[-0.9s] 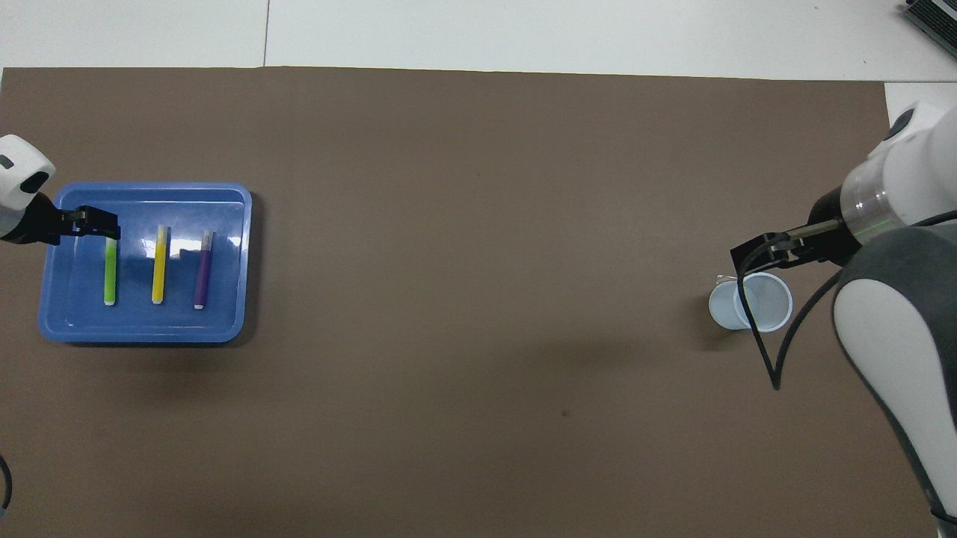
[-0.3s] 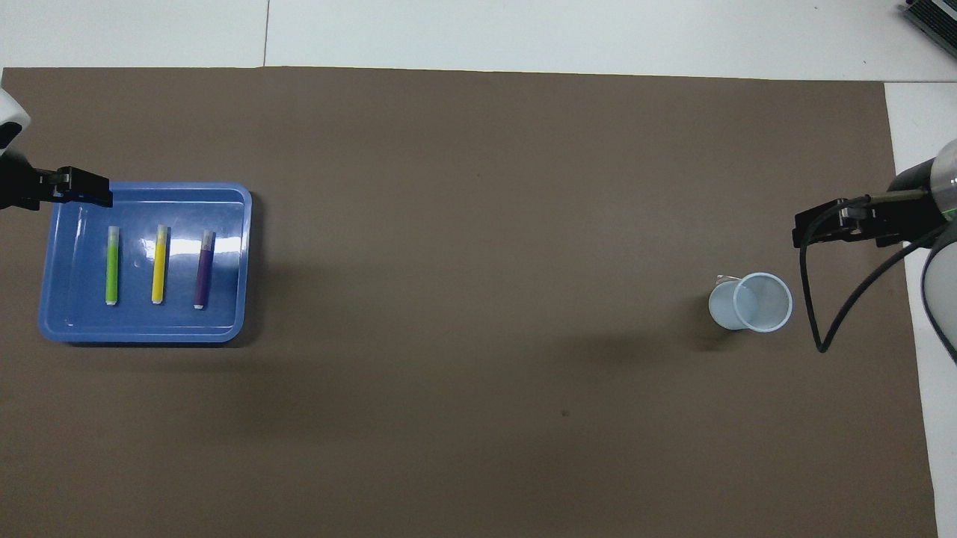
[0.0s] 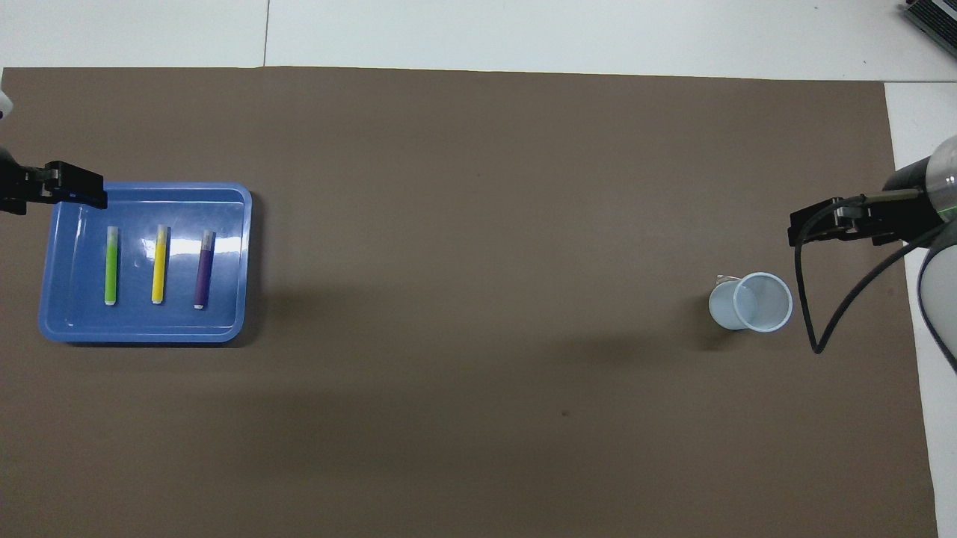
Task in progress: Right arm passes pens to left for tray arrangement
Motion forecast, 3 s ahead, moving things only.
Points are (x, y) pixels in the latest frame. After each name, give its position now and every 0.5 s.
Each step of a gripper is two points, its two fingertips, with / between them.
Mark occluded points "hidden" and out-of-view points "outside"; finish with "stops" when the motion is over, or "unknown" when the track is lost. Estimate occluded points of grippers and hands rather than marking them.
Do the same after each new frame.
robot's left gripper: (97, 198)/(20, 204) (59, 230)/outside (39, 243)/outside (86, 248)/(4, 258) (93, 249)/(8, 255) (93, 280)/(9, 286) (93, 281)/(8, 287)
robot's right gripper: (872, 236)/(794, 237) (892, 244)/(813, 236) (891, 242)/(813, 237) (902, 243)/(824, 237) (914, 241)/(836, 239) stops

